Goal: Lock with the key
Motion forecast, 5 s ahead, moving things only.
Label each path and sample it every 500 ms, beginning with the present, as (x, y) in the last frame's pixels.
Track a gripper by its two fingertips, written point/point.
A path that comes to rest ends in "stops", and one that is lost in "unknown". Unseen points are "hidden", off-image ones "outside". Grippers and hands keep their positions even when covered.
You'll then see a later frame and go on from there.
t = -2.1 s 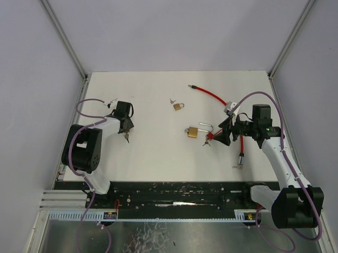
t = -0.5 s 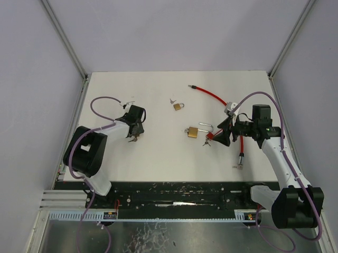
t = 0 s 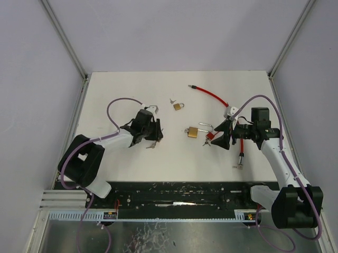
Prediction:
small long-shackle brass padlock: (159, 136) (175, 140) (190, 146) (196, 149) (197, 150) (198, 151) (198, 151) (198, 151) (198, 150) (199, 149) (200, 147)
small silver keys: (152, 146) (165, 149) hidden hidden hidden hidden hidden hidden hidden (185, 152) (187, 150)
robot's left gripper: (158, 135)/(163, 136) (176, 141)/(179, 143) (190, 145)/(192, 149) (195, 149)/(196, 154) (195, 151)/(196, 156) (196, 151)/(196, 156) (196, 151)/(197, 156) (196, 150)/(197, 155) (193, 144)/(196, 152) (180, 139)/(186, 154) (176, 138)/(183, 159)
robot's right gripper: (211, 142)/(214, 130) (210, 148)/(212, 134) (207, 154)/(206, 139) (204, 155)/(203, 142) (204, 153)/(203, 146) (203, 151)/(203, 148) (203, 152)/(203, 149) (203, 151)/(203, 151) (203, 150)/(203, 150) (205, 149)/(205, 149) (208, 145)/(208, 145)

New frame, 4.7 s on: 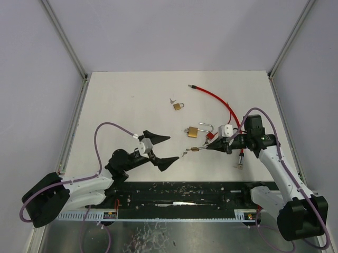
small long-shackle brass padlock: (199, 149) (201, 147) (202, 147) (202, 149) (202, 149) (202, 149) (202, 150) (202, 150) (202, 152) (201, 154) (201, 157)
robot's left gripper: (171, 138)/(180, 157) (183, 138)/(188, 159) (191, 137)/(195, 151) (193, 143)/(195, 155) (196, 146)/(198, 157) (196, 145)/(199, 154) (197, 146)/(198, 152) (198, 150)/(199, 152) (198, 152)/(198, 154) (197, 155)/(197, 157) (197, 158)/(197, 160)
robot's right gripper: (206, 147)/(206, 147) (209, 144)/(209, 144) (210, 146)/(210, 146) (210, 147)/(210, 147) (209, 147)/(209, 147) (209, 148)/(209, 148) (208, 148)/(208, 148) (208, 148)/(208, 148) (206, 150)/(206, 150) (206, 153)/(206, 153) (205, 156)/(205, 156)

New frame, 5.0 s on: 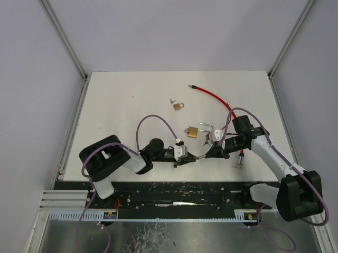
small long-shackle brass padlock: (201, 157) (198, 158) (194, 160) (192, 161) (191, 161) (190, 161) (189, 161) (189, 158) (191, 152) (196, 147) (199, 144)
small silver keys: hidden hidden hidden hidden hidden hidden hidden hidden (184, 153) (186, 151) (188, 148)
robot's left gripper: (196, 158)/(197, 160) (194, 158)/(195, 160) (191, 161)/(191, 163) (189, 162)/(189, 164) (187, 162)/(187, 164) (186, 161)/(186, 163) (187, 162)/(187, 164) (188, 152)/(190, 159) (184, 138)/(189, 152) (183, 138)/(187, 151) (186, 135)/(190, 144)
robot's right gripper: (205, 156)/(205, 156) (202, 157)/(202, 157) (198, 160)/(198, 160) (196, 161)/(196, 161) (194, 160)/(194, 160) (192, 159)/(192, 159) (192, 162)/(192, 162) (190, 157)/(190, 157) (196, 151)/(196, 151) (203, 146)/(203, 146) (206, 143)/(206, 143)

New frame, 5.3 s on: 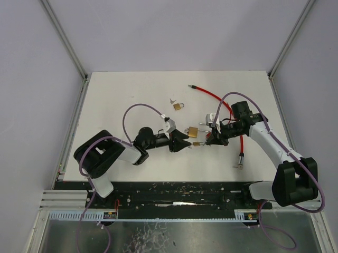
small long-shackle brass padlock: (200, 143) (200, 143) (200, 143) (200, 144) (205, 139) (207, 135) (207, 134) (207, 133) (199, 130) (190, 125) (180, 120)
small silver keys: (190, 146) (190, 146) (190, 146) (189, 149) (185, 145) (175, 135) (164, 124) (152, 112) (149, 109) stops
robot's left gripper: (189, 136)/(191, 142) (191, 140)/(192, 143) (192, 142)/(193, 144) (192, 144)/(192, 145) (187, 142)/(187, 143) (175, 133)/(176, 133) (157, 115)/(157, 115) (146, 107)/(146, 107) (132, 115)/(135, 112) (126, 114)/(135, 111) (124, 115)/(139, 112)
robot's right gripper: (206, 143)/(206, 143) (207, 142)/(207, 142) (207, 142)/(207, 142) (206, 142)/(206, 142) (212, 139)/(212, 139) (214, 135)/(214, 135) (213, 135)/(213, 135) (213, 134)/(213, 134) (213, 134)/(213, 134) (211, 133)/(211, 133) (195, 122)/(195, 122)

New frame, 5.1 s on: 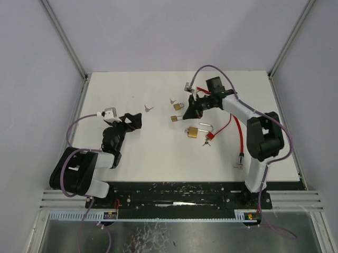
small long-shackle brass padlock: (177, 118) (161, 114) (151, 113) stops
robot's left gripper: (125, 115)/(140, 112) (125, 115)/(140, 113) (125, 115)/(140, 112) (139, 114)/(152, 115) (154, 127)/(168, 133) (155, 130)/(168, 131) (168, 135)/(187, 138) (177, 128)/(195, 133) (181, 125)/(196, 127) (183, 126)/(195, 127) (187, 123)/(198, 124)
robot's right gripper: (183, 118)/(183, 118) (161, 117)/(161, 117) (151, 112)/(157, 109) (175, 115)/(179, 105) (224, 121)/(233, 112) (223, 120)/(232, 109) (223, 122)/(232, 111) (223, 123)/(232, 112) stops

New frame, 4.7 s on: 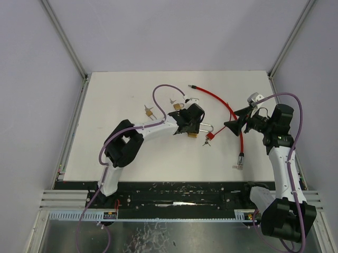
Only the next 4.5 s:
large brass padlock: (199, 131) (199, 131) (199, 131) (199, 131) (197, 131) (195, 132) (193, 133) (199, 139) stops
robot's left gripper: (184, 126)/(194, 128) (186, 125)/(197, 127) (186, 131)/(196, 132) (186, 129)/(196, 131) (185, 129)/(194, 131) (182, 133)/(190, 134) (182, 135)/(190, 137) (187, 140)/(194, 143) stops
robot's right gripper: (225, 122)/(234, 112) (225, 123)/(234, 113) (225, 123)/(234, 113) (225, 123)/(234, 113) (225, 124)/(234, 114) (224, 126)/(233, 115) (219, 140)/(226, 123) (213, 149)/(216, 131) (212, 149)/(214, 136) (212, 146)/(213, 140)

